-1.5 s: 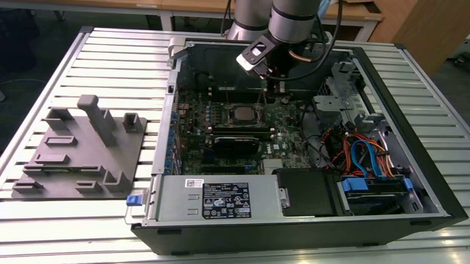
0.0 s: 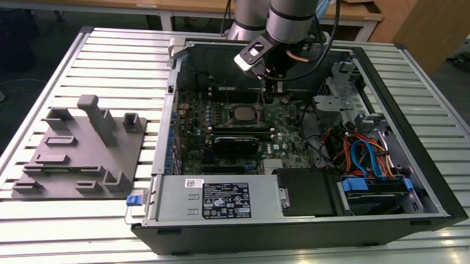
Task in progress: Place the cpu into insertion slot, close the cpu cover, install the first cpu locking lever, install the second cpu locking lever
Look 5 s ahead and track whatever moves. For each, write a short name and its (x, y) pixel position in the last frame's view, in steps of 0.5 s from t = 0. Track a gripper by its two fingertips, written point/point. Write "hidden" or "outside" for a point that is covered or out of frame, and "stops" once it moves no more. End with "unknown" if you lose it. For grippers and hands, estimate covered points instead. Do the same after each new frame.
gripper: (267, 106)/(267, 106) (266, 106)/(266, 106) (266, 106)/(266, 106) (266, 106)/(266, 106) (265, 107)/(265, 107) (260, 107)/(260, 107) (256, 108)/(256, 108) (256, 108)/(256, 108) (256, 108)/(256, 108) (256, 108)/(256, 108) (252, 109)/(252, 109)

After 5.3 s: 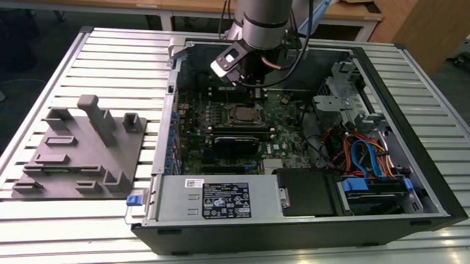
metal cpu locking lever: (253, 113) (250, 115) (248, 116) (247, 118) (246, 119) stops
gripper: (249, 111)/(249, 111) (244, 113)/(244, 113) (239, 114)/(239, 114) (236, 116)/(236, 116) (235, 118)/(235, 118) (235, 119)/(235, 119) (235, 118)/(235, 117) (235, 117)/(235, 117) (239, 118)/(239, 117) (244, 118)/(244, 118) (244, 118)/(244, 118)

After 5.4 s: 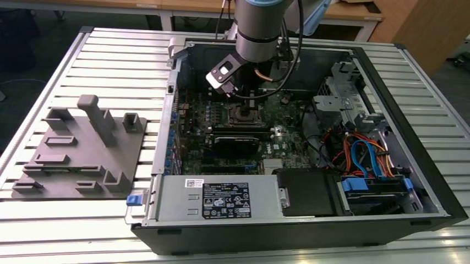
gripper: (244, 118)/(244, 118) (245, 117)/(245, 117) (245, 116)/(245, 116) (245, 114)/(245, 114) (245, 112)/(245, 112) (246, 110)/(246, 110) (246, 108)/(246, 108) (246, 106)/(246, 106) (247, 104)/(247, 104) stops

